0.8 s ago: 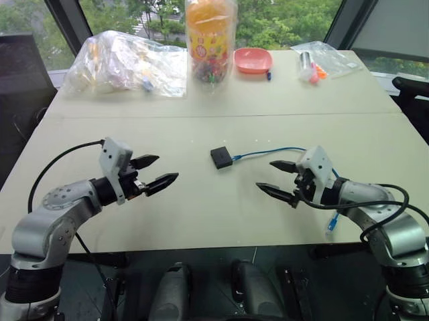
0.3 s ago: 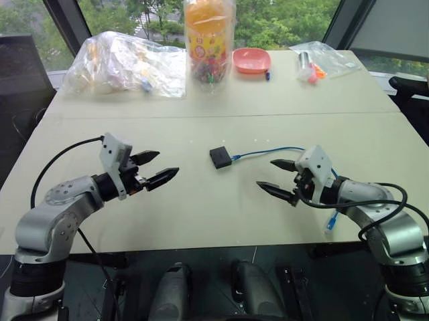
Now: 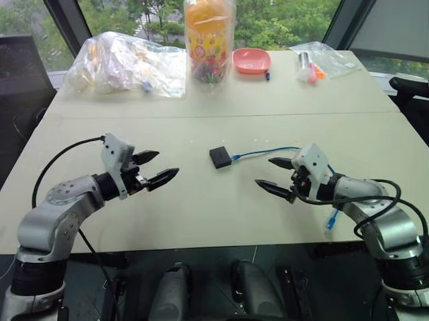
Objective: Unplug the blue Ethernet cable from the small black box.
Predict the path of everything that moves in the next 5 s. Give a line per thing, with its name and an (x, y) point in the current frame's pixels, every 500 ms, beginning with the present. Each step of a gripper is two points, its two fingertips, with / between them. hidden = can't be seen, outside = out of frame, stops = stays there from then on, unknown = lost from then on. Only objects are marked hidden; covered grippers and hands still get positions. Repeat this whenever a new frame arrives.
small black box: (221, 157) (217, 157) (216, 158) (215, 138) (214, 128) (212, 125) (207, 123) (209, 121) (211, 119) (209, 118) (206, 118)
blue Ethernet cable: (302, 170) (298, 170) (298, 170) (296, 162) (294, 159) (293, 158) (291, 155) (292, 152) (293, 150) stops
left gripper: (160, 152)/(180, 169) (161, 153)/(170, 176) (156, 165)/(164, 189) (169, 129)/(181, 147) (200, 122)/(205, 131) (212, 119)/(214, 124) (207, 117)/(208, 120) (209, 113)/(210, 117) (211, 110)/(212, 114) (210, 109)/(211, 113) (207, 109)/(208, 113)
right gripper: (267, 160)/(254, 181) (241, 141)/(234, 162) (229, 155)/(227, 163) (227, 140)/(227, 143) (226, 131)/(226, 135) (225, 127)/(223, 136) (236, 129)/(227, 131) (235, 125)/(227, 122) (227, 122)/(224, 119) (225, 122)/(223, 119) (223, 122)/(221, 119)

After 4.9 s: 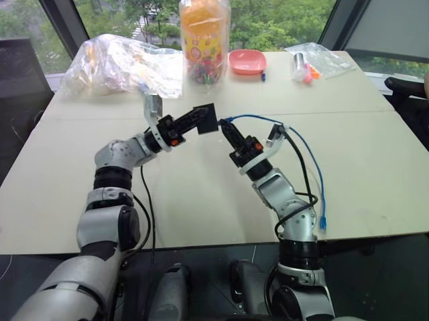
small black box: (206, 118) (207, 119) (208, 119) (214, 122) (214, 124) (213, 125) (205, 124) (213, 117) (218, 116) (217, 120) (191, 114)
blue Ethernet cable: (290, 148) (291, 149) (292, 150) (296, 153) (297, 153) (297, 154) (292, 155) (297, 148) (300, 146) (302, 149) (331, 163)
left gripper: (207, 109)/(208, 113) (208, 109)/(209, 113) (209, 110)/(210, 114) (216, 113)/(216, 117) (217, 115)/(217, 119) (216, 116)/(216, 120) (208, 114)/(208, 118) (215, 106)/(215, 111) (219, 105)/(219, 110) (219, 109)/(219, 114) (192, 104)/(193, 108)
right gripper: (222, 122)/(220, 119) (227, 123)/(225, 121) (231, 124)/(229, 123) (226, 126)/(223, 124) (226, 127)/(224, 125) (228, 128)/(226, 126) (221, 126)/(219, 124) (229, 120)/(226, 117) (231, 118)/(228, 115) (231, 121)/(228, 118) (261, 124)/(259, 121)

